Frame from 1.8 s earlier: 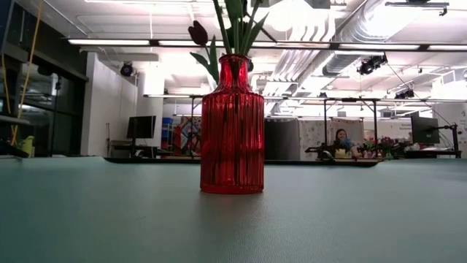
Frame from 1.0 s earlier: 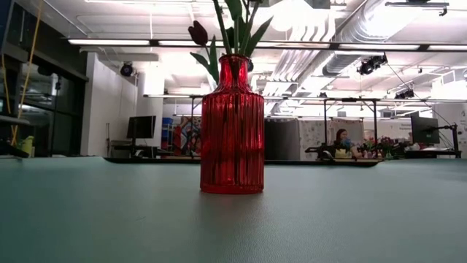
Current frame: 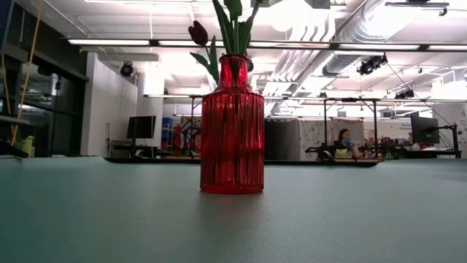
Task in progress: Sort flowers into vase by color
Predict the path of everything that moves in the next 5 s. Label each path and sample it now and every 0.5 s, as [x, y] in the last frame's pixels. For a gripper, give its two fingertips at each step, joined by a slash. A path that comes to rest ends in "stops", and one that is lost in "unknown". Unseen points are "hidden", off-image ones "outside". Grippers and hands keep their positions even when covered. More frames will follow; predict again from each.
tulip with green leafy stem: hidden hidden hidden hidden [207, 11] [215, 27] [220, 37] [218, 38] [217, 39] [223, 41] [224, 42]
robot's left gripper: outside outside outside outside outside [233, 12]/[233, 12] [230, 30]/[233, 21] [211, 17]/outside [208, 28]/[214, 1] [209, 37]/[216, 3] [205, 23]/outside

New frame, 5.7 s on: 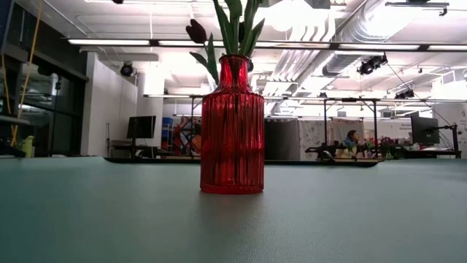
robot's left gripper: outside outside [115, 13]/[115, 13] [116, 15]/[116, 15] [116, 15]/[116, 15] [122, 55]/[122, 55] [121, 60]/[121, 60] stops
robot's right gripper: outside outside outside [343, 23]/[343, 23] [356, 33]/[356, 33] [358, 74]/[358, 74] [370, 72]/[370, 72] [367, 53]/[367, 53] [367, 58]/[367, 58] stops

